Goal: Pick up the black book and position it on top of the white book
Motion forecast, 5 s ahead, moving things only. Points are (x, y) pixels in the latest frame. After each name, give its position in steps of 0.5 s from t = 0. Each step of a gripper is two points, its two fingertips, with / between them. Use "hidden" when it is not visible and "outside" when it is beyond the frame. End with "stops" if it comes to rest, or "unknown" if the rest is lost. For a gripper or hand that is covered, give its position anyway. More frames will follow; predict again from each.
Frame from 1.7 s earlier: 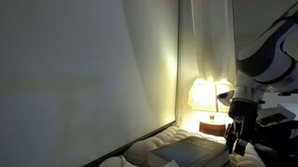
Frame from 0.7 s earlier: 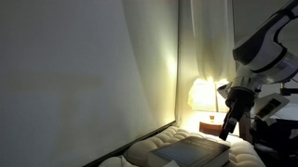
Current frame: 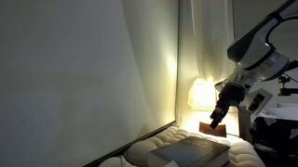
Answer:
gripper: (211, 128)/(213, 119) (207, 140)/(207, 133) (205, 150)/(203, 142) (203, 149)/(202, 142) (201, 150)/(200, 142) (202, 151)/(201, 144) (203, 153)/(201, 147) (208, 154)/(205, 149) (224, 158)/(225, 154) (227, 160)/(229, 156) (227, 148)/(231, 143)

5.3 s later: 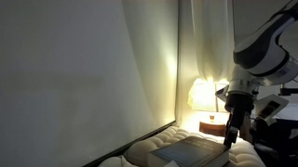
black Borges book: (189, 155) (189, 155) (189, 155) (189, 156) (189, 156) (189, 157) (189, 157) (188, 157) (186, 157) (184, 157) (183, 157)
gripper: (226, 147)/(231, 142) (218, 141)/(222, 134) (214, 141)/(214, 136) (211, 151)/(210, 148) (210, 156)/(209, 154) (215, 160)/(213, 159) (215, 162)/(215, 157) (212, 164)/(212, 159) (210, 163)/(210, 160) (207, 155)/(207, 154) (204, 145)/(204, 145)

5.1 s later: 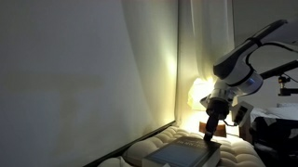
gripper: (205, 145)/(205, 145) (215, 144)/(215, 144) (226, 138)/(228, 136) (225, 143)/(234, 134) (213, 151)/(217, 141) (210, 157)/(212, 147) (209, 156)/(211, 145) (214, 160)/(214, 150) (214, 161)/(213, 149) (217, 163)/(218, 146) (213, 164)/(214, 146)

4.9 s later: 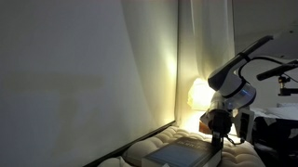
black Borges book: (183, 157) (183, 157) (183, 157) (184, 155) (186, 151) (186, 152) (185, 155) stops
gripper: (215, 164)/(215, 147) (210, 163)/(209, 145) (203, 162)/(200, 144) (195, 156)/(194, 146) (195, 146)/(195, 138) (202, 122)/(204, 115) (212, 110)/(215, 103) (216, 120)/(224, 109) (209, 134)/(213, 126) (202, 147)/(204, 141) (197, 146)/(199, 140)

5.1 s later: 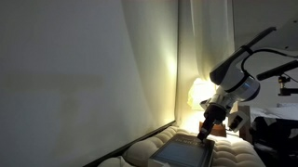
black Borges book: (185, 155) (184, 156) (184, 156) (184, 156) (184, 157) (183, 157) (183, 156) (183, 154) (185, 150) (190, 147) (197, 146)
gripper: (197, 146)/(199, 140) (194, 149)/(198, 143) (195, 151)/(199, 145) (195, 155)/(194, 146) (195, 158)/(195, 145) (195, 160)/(196, 149) (194, 160)/(196, 152) (194, 154)/(195, 149) (194, 147)/(197, 144) (201, 141)/(205, 139) (211, 135)/(217, 133)

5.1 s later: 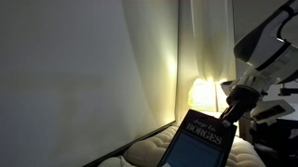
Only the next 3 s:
black Borges book: (199, 146) (201, 147) (210, 148) (235, 153) (258, 159) hidden hidden
gripper: (213, 135)/(219, 133) (216, 136)/(222, 134) (227, 130)/(235, 130) (289, 158)/outside outside outside outside

